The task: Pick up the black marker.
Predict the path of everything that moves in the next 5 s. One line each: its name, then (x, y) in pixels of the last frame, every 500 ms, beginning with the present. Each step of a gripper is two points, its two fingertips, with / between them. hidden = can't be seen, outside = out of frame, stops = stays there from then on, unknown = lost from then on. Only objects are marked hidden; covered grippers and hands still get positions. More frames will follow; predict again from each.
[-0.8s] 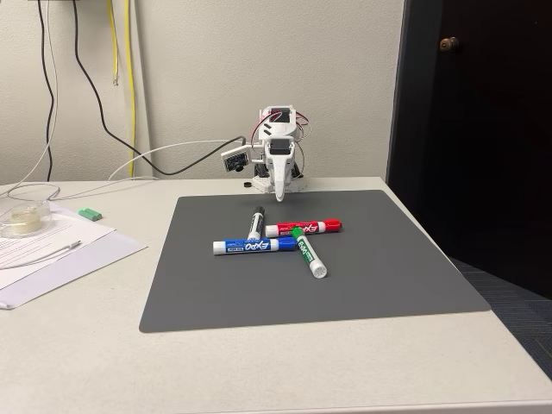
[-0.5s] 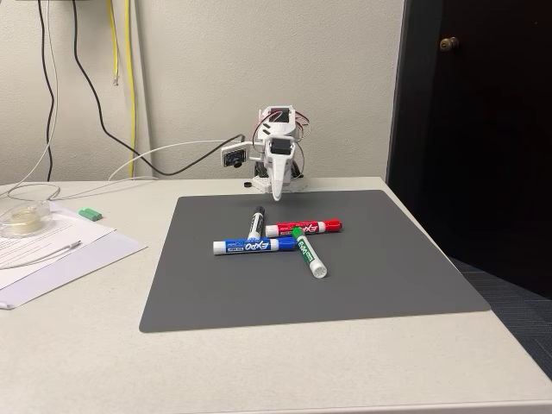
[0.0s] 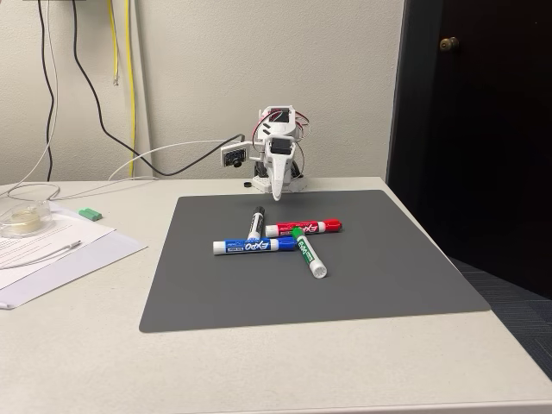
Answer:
red marker: (304, 228) (304, 228) (304, 228) (304, 228) (304, 228) (304, 228) (304, 228) (303, 227) (298, 217) stops
white robot gripper: (277, 198)/(277, 200) (277, 198)/(277, 199) (276, 183)/(279, 179) (277, 164)/(284, 161) (261, 179)/(270, 180) (252, 194)/(265, 196) (243, 210)/(261, 213) (241, 223)/(264, 225) (242, 229)/(268, 231) (242, 233)/(266, 235) (241, 236)/(264, 238)

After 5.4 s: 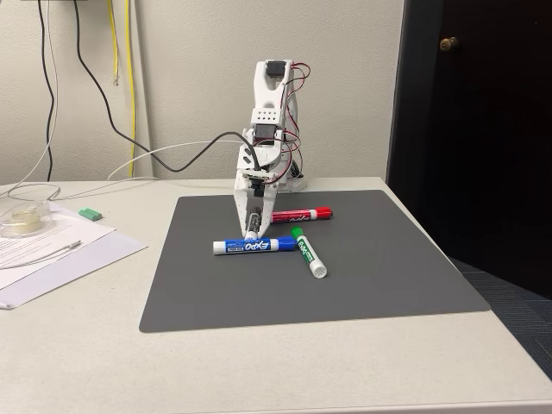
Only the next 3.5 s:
black marker: (254, 224) (260, 214) (287, 178) (305, 128) (306, 115) (298, 127) (290, 134) (289, 135)
white robot gripper: (244, 236)/(260, 237) (248, 224)/(263, 225) (267, 188)/(278, 191) (282, 145)/(288, 141) (284, 132)/(289, 124) (280, 142)/(281, 133) (273, 147)/(272, 138) (273, 148)/(272, 138)

